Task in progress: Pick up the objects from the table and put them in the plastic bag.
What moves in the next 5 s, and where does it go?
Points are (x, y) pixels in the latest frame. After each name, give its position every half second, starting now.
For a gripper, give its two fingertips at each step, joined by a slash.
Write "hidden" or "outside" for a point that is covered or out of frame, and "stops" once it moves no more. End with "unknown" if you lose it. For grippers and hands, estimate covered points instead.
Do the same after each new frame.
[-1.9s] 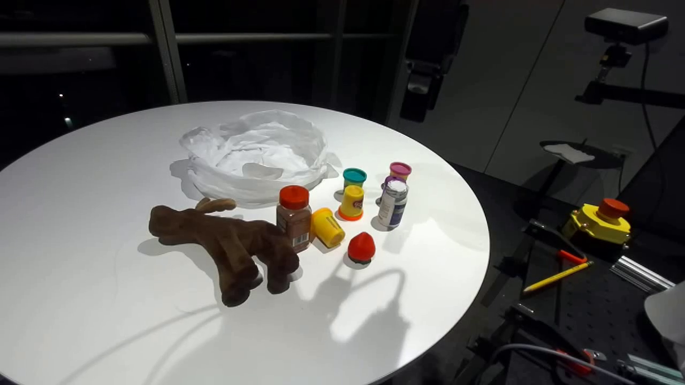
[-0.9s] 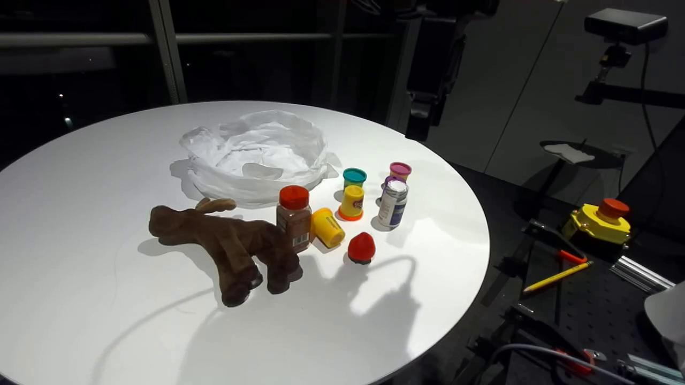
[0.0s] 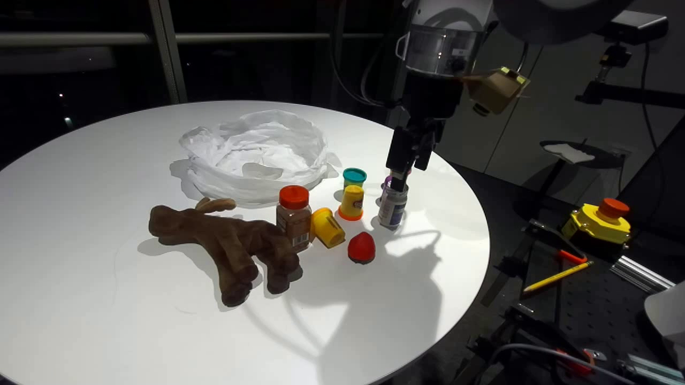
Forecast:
white pill bottle: (393, 204) (393, 204) (393, 204) (388, 191) (370, 155) (331, 144) (293, 154) (283, 156) stops
gripper: (419, 169)/(398, 189) (415, 180)/(392, 200) (401, 187)/(385, 199) (394, 183)/(382, 191) (380, 143)/(366, 150) (334, 118)/(319, 125) (295, 144)/(280, 152) (284, 139)/(268, 147) (301, 108)/(269, 120) (338, 121)/(309, 129) (366, 168)/(341, 181)

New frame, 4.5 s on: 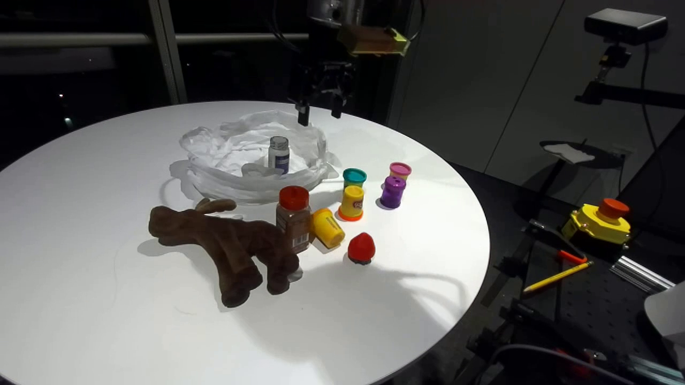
dough tub with teal lid: (353, 183) (353, 183) (353, 183) (352, 182) (358, 152) (323, 94) (302, 118) (298, 145) (303, 151) (307, 156) (306, 157)
gripper: (335, 117)/(305, 125) (365, 167)/(340, 180) (372, 169)/(347, 181) (361, 187)/(347, 195) (366, 158)/(355, 163) (335, 92)/(323, 95) (303, 122)/(290, 126) (307, 146)/(297, 152) (312, 148)/(305, 155) (319, 146)/(304, 159) (322, 110)/(296, 118)

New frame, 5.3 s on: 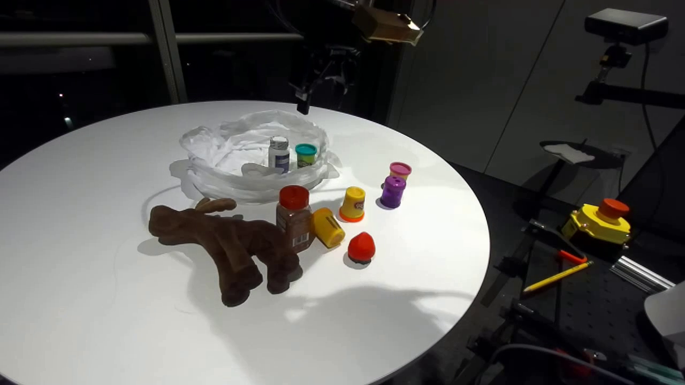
dough tub with orange lid: (353, 204) (353, 204) (353, 204) (354, 202) (335, 174) (300, 122) (271, 120) (247, 161) (243, 167) stops
gripper: (334, 106)/(304, 113) (360, 157)/(328, 169) (375, 186)/(345, 201) (366, 203)/(350, 211) (361, 200)/(349, 206) (325, 123)/(311, 126) (266, 116)/(251, 118) (254, 163)/(240, 168) (252, 151)/(223, 160) (277, 87)/(236, 93) (345, 104)/(310, 111)

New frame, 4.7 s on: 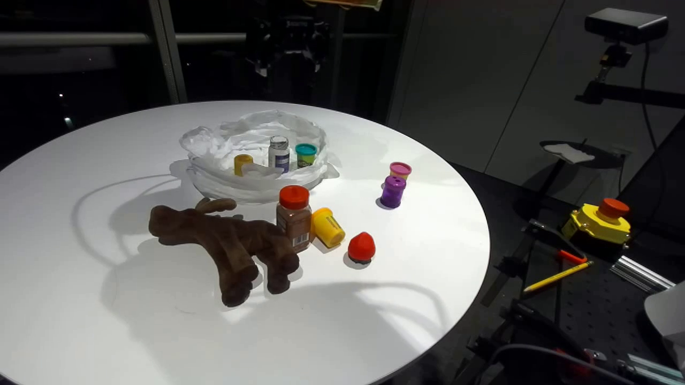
purple bottle: (393, 191) (393, 191) (393, 191) (393, 191) (392, 191) (374, 165) (335, 110) (310, 103) (294, 128) (289, 140) (290, 143)
gripper: (308, 83)/(270, 89) (376, 134)/(344, 144) (413, 169)/(383, 181) (420, 177)/(391, 188) (408, 186)/(389, 192) (399, 181)/(384, 185) (358, 96)/(341, 97) (306, 105)/(289, 105) (296, 132)/(281, 134) (305, 141)/(287, 145) (312, 91)/(280, 92)

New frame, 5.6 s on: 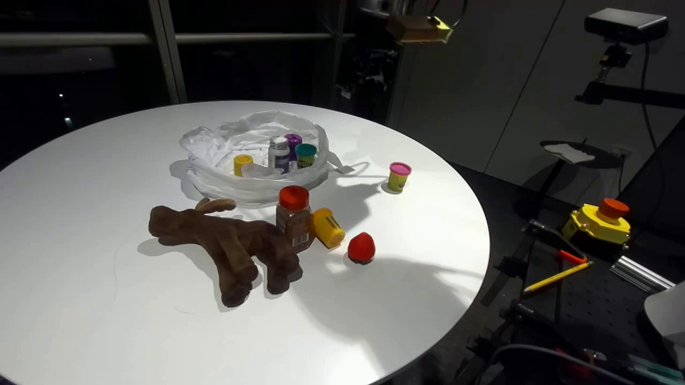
dough tub with pink lid: (398, 176) (398, 176) (398, 176) (393, 165) (368, 111) (318, 96) (271, 119) (257, 133) (253, 136) (233, 151) (231, 152)
gripper: (376, 102)/(349, 109) (407, 155)/(388, 169) (412, 169)/(395, 185) (403, 174)/(395, 181) (386, 129)/(377, 134) (322, 75)/(310, 79) (277, 127)/(265, 133) (262, 137)/(252, 141) (259, 139)/(249, 143) (258, 127)/(233, 134) (271, 84)/(235, 87)

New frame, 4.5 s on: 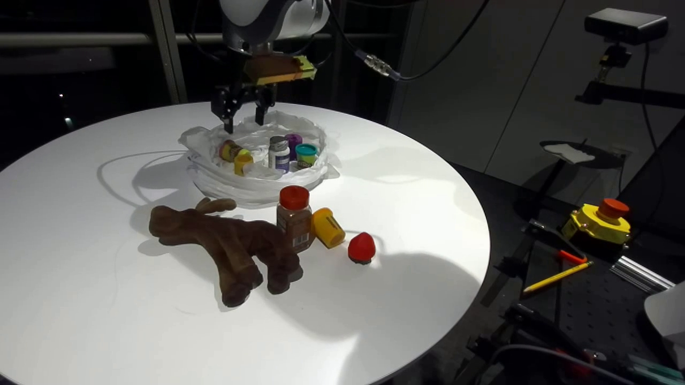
spice jar with red lid: (293, 219) (293, 219) (293, 219) (293, 219) (293, 219) (293, 219) (293, 219) (292, 211) (293, 174) (294, 139) (285, 144)
gripper: (258, 123)/(232, 131) (273, 83)/(236, 85) (297, 94)/(258, 97) (333, 151)/(290, 163) (328, 170)/(280, 186) (329, 180)/(283, 199) (307, 195)/(276, 208) (298, 190)/(276, 198) (299, 117)/(277, 121) (301, 124)/(282, 129) (292, 131)/(274, 135)

